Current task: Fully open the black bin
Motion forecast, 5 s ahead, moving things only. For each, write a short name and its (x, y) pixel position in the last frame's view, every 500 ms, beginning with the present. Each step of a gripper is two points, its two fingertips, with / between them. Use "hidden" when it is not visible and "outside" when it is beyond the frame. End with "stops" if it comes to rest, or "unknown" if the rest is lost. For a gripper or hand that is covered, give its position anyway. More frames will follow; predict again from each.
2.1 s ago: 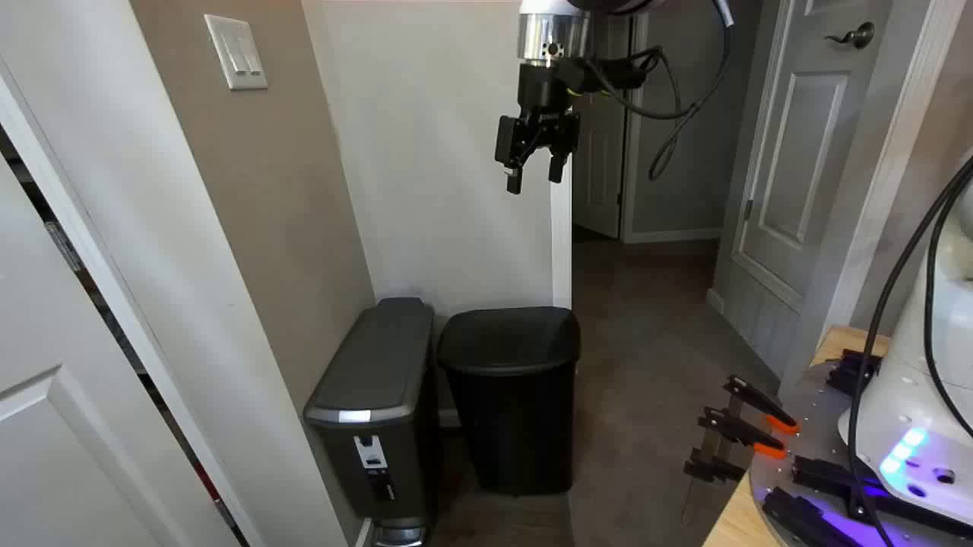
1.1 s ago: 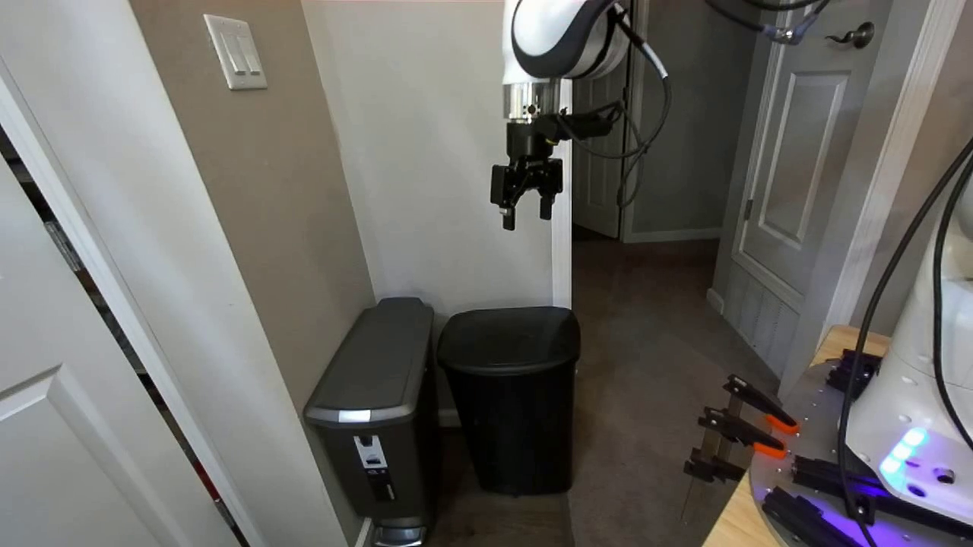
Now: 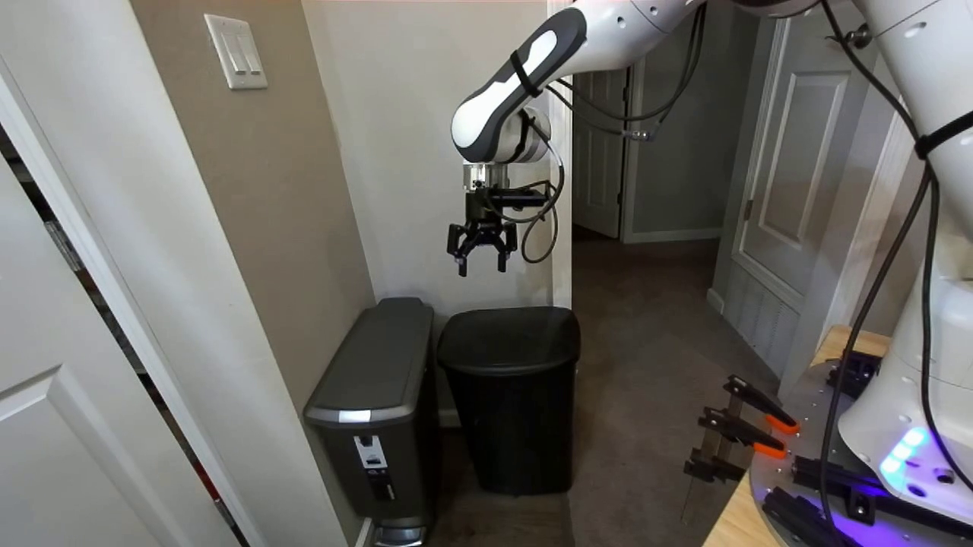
gripper: (501, 271)/(465, 275) (499, 271)/(463, 275) (496, 275)/(462, 281) (493, 292)/(464, 305) (490, 307)/(468, 326) (487, 314)/(468, 335) (479, 311)/(460, 333) (456, 328)/(442, 359) (475, 341)/(465, 374) (484, 339)/(478, 374) (484, 337)/(479, 372)

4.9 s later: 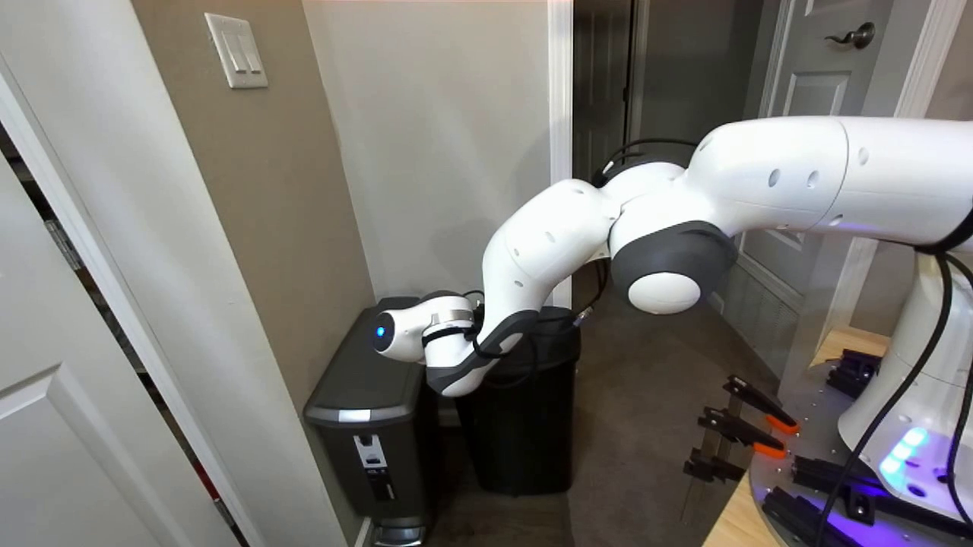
gripper: (484, 337)/(479, 372) (484, 339)/(479, 374) (490, 334)/(486, 369) (499, 336)/(495, 369) (502, 339)/(498, 373) (493, 351)/(486, 384) (483, 351)/(477, 385) (491, 335)/(488, 368) (498, 322)/(496, 355) (494, 310)/(493, 343) (492, 335)/(483, 369)

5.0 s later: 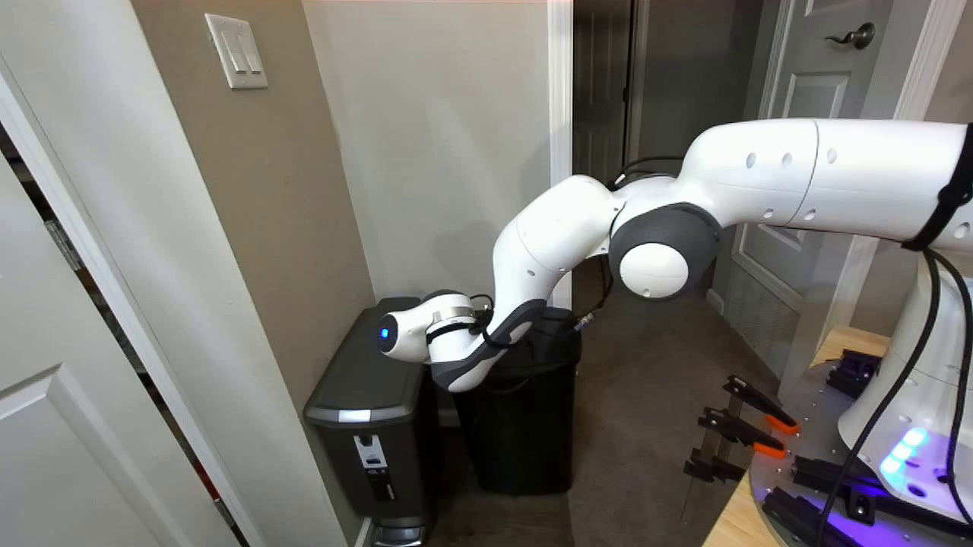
black bin lid: (509, 337) (509, 337) (509, 336) (511, 328) (509, 322) (509, 314) (509, 305) (508, 295) (508, 285) (507, 278) (506, 274)
gripper: (492, 335)/(483, 369) (499, 347)/(489, 381) (511, 343)/(503, 376) (509, 330)/(503, 362) (501, 317)/(496, 349) (502, 305)/(495, 337) (509, 286)/(500, 316) (510, 268)/(498, 297) (518, 249)/(502, 275) (524, 236)/(506, 261) (516, 218)/(497, 243)

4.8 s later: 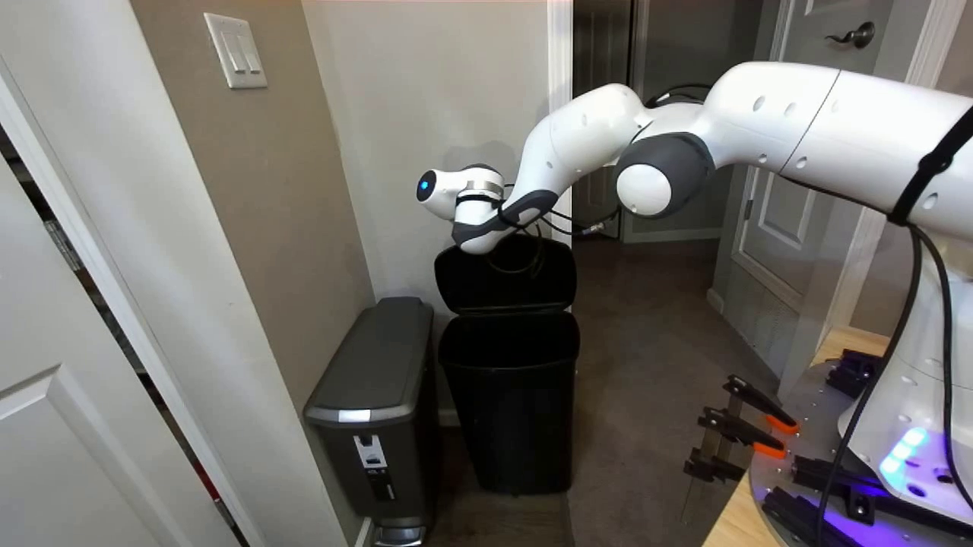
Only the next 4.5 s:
gripper: (520, 227)/(501, 252) (512, 209)/(492, 234) (515, 211)/(495, 236) (524, 216)/(505, 241) (525, 216)/(506, 241) (525, 209)/(505, 234) (532, 201)/(508, 221) (557, 197)/(529, 209) (563, 189)/(534, 195) (547, 203)/(517, 203)

